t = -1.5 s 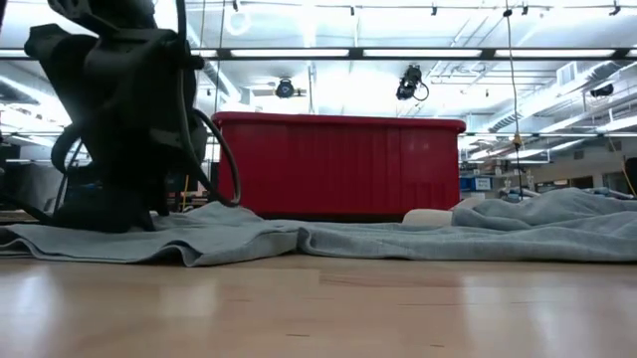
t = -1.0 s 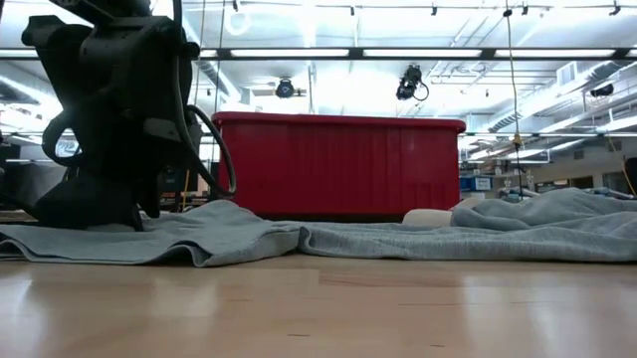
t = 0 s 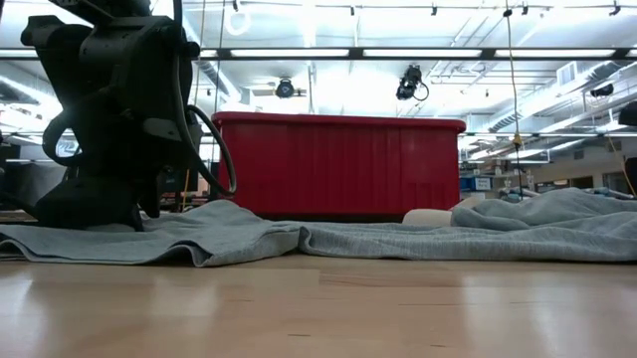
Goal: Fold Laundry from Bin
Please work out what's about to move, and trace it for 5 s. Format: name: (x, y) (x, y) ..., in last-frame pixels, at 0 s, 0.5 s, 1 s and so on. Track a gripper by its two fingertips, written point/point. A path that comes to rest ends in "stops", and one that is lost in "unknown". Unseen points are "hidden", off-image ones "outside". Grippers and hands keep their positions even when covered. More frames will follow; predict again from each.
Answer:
robot's left gripper: (152, 220)/(136, 244) (152, 220)/(136, 244) (151, 219)/(135, 244) (150, 219)/(133, 244) (136, 216)/(115, 241) (127, 211)/(104, 235) (130, 213)/(108, 237) (132, 214)/(111, 238) stops

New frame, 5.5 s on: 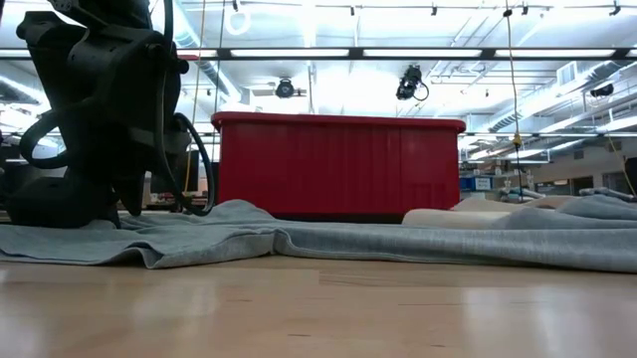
grey T-shirt: (338, 239) (335, 240) (332, 241) (327, 241) stops
robot's left gripper: (134, 215)/(114, 239) (113, 200)/(91, 225) (97, 183)/(75, 207) (101, 189)/(80, 213) (102, 192)/(80, 217) (124, 157)/(103, 180) (194, 150)/(191, 165) (170, 182)/(170, 186) (176, 197)/(189, 202) (172, 224)/(179, 234) (190, 221)/(190, 221)
robot's right gripper: outside outside outside/(632, 226) outside outside outside (539, 141)/(533, 146) (456, 154)/(452, 156) (429, 129)/(421, 141) (415, 138)/(407, 146) (418, 180)/(410, 183)

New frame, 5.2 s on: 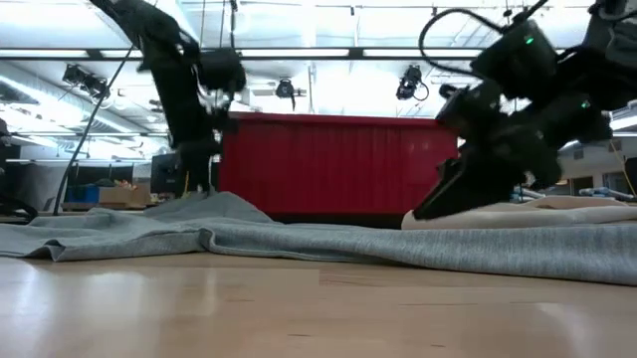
robot's left gripper: (206, 191)/(207, 191) (240, 170)/(240, 170) (248, 182)/(248, 182) (241, 194)/(243, 199) (244, 173)/(245, 183) (236, 207)/(237, 224) (229, 217)/(230, 235) (220, 219)/(218, 230) (218, 226)/(215, 235) (217, 230)/(216, 233) (245, 195)/(245, 195)
robot's right gripper: (420, 216)/(413, 216) (362, 177)/(361, 180) (350, 183)/(351, 184) (355, 184)/(353, 186) (362, 195)/(360, 197) (358, 188)/(356, 190) (361, 190)/(358, 193) (421, 261)/(411, 258) (438, 269)/(426, 261) (434, 265)/(422, 258) (428, 262)/(419, 254)

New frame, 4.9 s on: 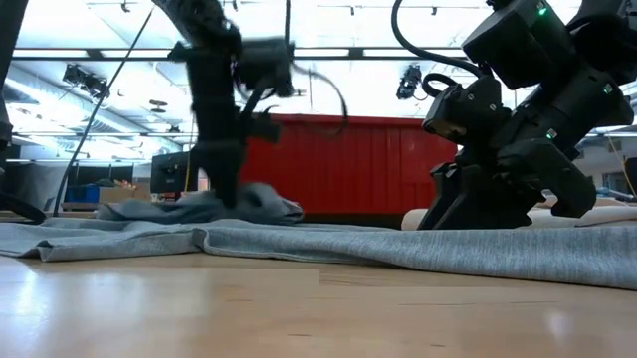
grey T-shirt: (321, 238) (333, 231) (331, 229) (326, 226) (315, 218) (304, 204) (307, 202) (333, 203) (356, 202) (366, 204) (376, 206)
robot's left gripper: (230, 208)/(230, 208) (277, 169)/(277, 169) (267, 161)/(267, 161) (251, 135)/(251, 135) (251, 104)/(252, 104) (253, 76)/(253, 75) (247, 85)/(247, 84) (317, 75)/(318, 74) (368, 59)/(369, 58) (387, 80)/(388, 79) (388, 80)/(390, 79)
robot's right gripper: (429, 263)/(419, 255) (411, 252)/(407, 244) (410, 256)/(401, 252) (390, 156)/(383, 159) (283, 232)/(289, 227) (202, 170)/(215, 167) (283, 190)/(285, 187) (432, 221)/(428, 219) (407, 246)/(405, 241) (459, 194)/(454, 189) (447, 199)/(446, 172)

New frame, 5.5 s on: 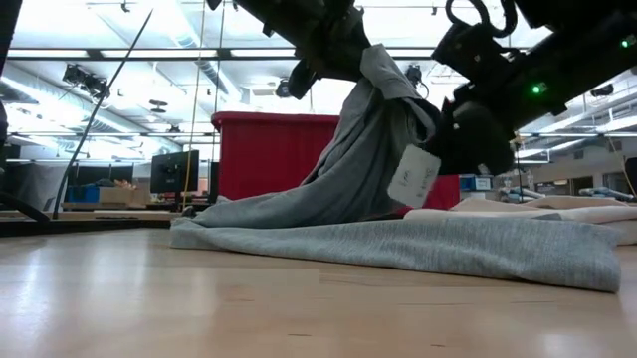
grey T-shirt: (386, 208) (387, 208) (388, 210) (388, 211) (388, 211) (388, 211) (391, 208) (398, 200) (413, 201) (428, 214) (431, 222)
robot's left gripper: (388, 81)/(389, 80) (386, 82)/(387, 81) (381, 91)/(383, 90) (379, 95)/(380, 94) (378, 96)/(380, 95) (380, 95)/(381, 93) (376, 99)/(377, 98) (389, 76)/(390, 74) (415, 54)/(416, 51) (464, 95)/(465, 93) (483, 142)/(494, 131)
robot's right gripper: (398, 174)/(408, 154) (428, 181)/(430, 158) (474, 140)/(466, 137) (403, 136)/(410, 111) (405, 131)/(430, 99) (400, 172)/(424, 144) (430, 181)/(436, 160) (455, 149)/(454, 145) (481, 144)/(480, 143) (519, 165)/(517, 164) (574, 187)/(538, 174)

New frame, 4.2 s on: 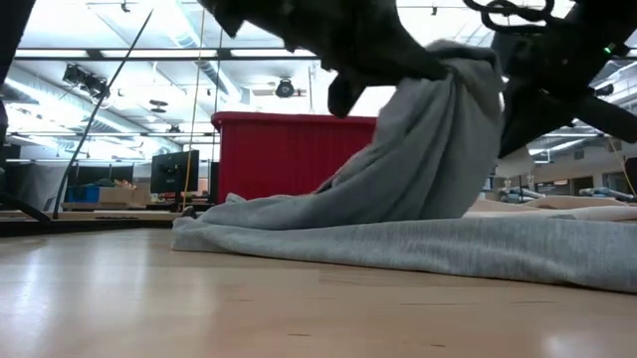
grey T-shirt: (420, 206) (433, 219) (430, 224) (426, 229) (423, 234) (423, 234) (423, 234) (411, 219) (392, 194) (396, 178) (422, 173)
robot's left gripper: (441, 76)/(442, 74) (479, 120)/(481, 118) (492, 111)/(518, 79) (357, 168)/(367, 164) (329, 188)/(320, 196) (334, 189)/(313, 203) (328, 209)/(322, 214) (333, 135)/(333, 135) (315, 66)/(315, 65) (408, 49)/(405, 41) outside
robot's right gripper: (496, 156)/(495, 155) (534, 172)/(527, 168) (609, 190)/(557, 177) (556, 165)/(515, 158) (502, 157)/(474, 153) (492, 166)/(467, 164) (485, 156)/(460, 156) (487, 155)/(462, 156) (500, 164)/(473, 166) (538, 206)/(518, 199) (540, 213)/(526, 201)

